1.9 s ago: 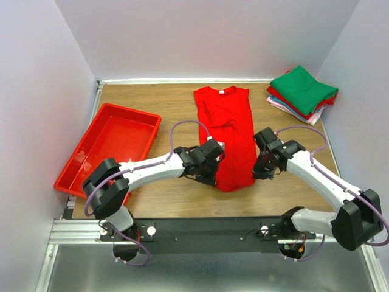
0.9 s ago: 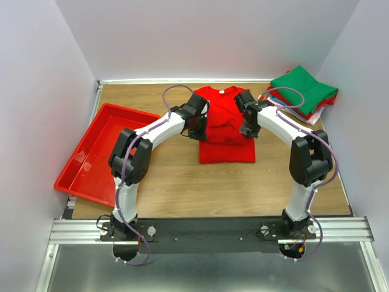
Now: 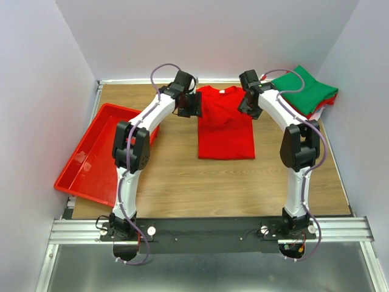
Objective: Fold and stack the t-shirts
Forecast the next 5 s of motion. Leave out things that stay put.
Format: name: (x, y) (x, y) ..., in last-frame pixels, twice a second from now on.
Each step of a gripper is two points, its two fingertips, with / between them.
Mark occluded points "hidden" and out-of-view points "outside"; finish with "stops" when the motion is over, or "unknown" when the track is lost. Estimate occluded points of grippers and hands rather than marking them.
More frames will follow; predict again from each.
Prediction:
red t-shirt: (225, 123) (225, 123) (225, 123) (225, 123) (225, 123) (225, 123) (226, 125) (227, 130) (230, 142) (228, 146) (230, 147)
robot's left gripper: (191, 116)/(201, 116) (186, 146)/(197, 146) (187, 150)/(198, 151) (192, 151)/(202, 152) (194, 155)/(204, 156) (200, 156)/(203, 156) (203, 157)/(203, 157) (201, 157)/(201, 157) (205, 167)/(205, 167) (203, 168)/(203, 168) (203, 161)/(203, 161)
robot's right gripper: (243, 113)/(252, 118) (250, 138)/(259, 143) (250, 150)/(258, 155) (252, 156)/(257, 159) (251, 156)/(256, 159) (252, 156)/(254, 158) (252, 157)/(252, 157) (259, 155)/(259, 155) (266, 157)/(266, 157) (269, 157)/(269, 157) (264, 141)/(264, 141)

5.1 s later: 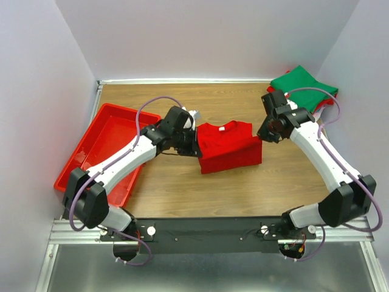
red t-shirt: (230, 147) (229, 144) (227, 137) (227, 137) (228, 137) (229, 137) (229, 137) (228, 138) (224, 137) (231, 124) (250, 96)
robot's left gripper: (202, 156)/(202, 156) (198, 141)/(198, 141) (181, 117)/(193, 115) (181, 133)/(193, 131) (188, 138)/(200, 137) (192, 142)/(201, 142) (198, 141)/(199, 141) (200, 141)/(200, 141) (202, 140)/(206, 140) (193, 134)/(205, 133) (187, 139)/(199, 138)
robot's right gripper: (262, 137)/(262, 137) (254, 123)/(254, 123) (240, 99)/(255, 107) (249, 112)/(264, 120) (249, 120)/(262, 127) (247, 127)/(259, 132) (245, 132)/(256, 136) (236, 131)/(246, 134) (232, 136)/(232, 136) (242, 121)/(242, 121) (259, 83)/(259, 83)

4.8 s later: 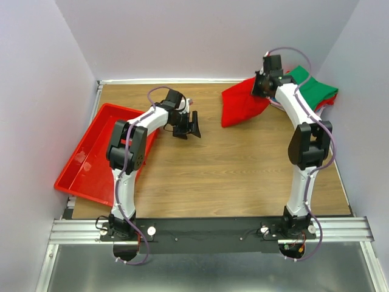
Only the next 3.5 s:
red t-shirt: (244, 102) (258, 86) (279, 67) (299, 63) (303, 71) (307, 85) stops
robot's left gripper: (188, 138)/(200, 136) (187, 141)/(199, 140) (187, 141)/(199, 140) (187, 141)/(199, 140) (187, 142)/(199, 141) (184, 141)/(197, 140) (183, 123)/(197, 124) (166, 117)/(182, 117)
robot's right gripper: (253, 94)/(253, 94) (266, 78)/(266, 78) (288, 62)/(288, 62) (311, 59)/(311, 59) (316, 70)/(317, 71) (323, 77)/(339, 91) (300, 103)/(319, 115) (265, 126)/(284, 134)

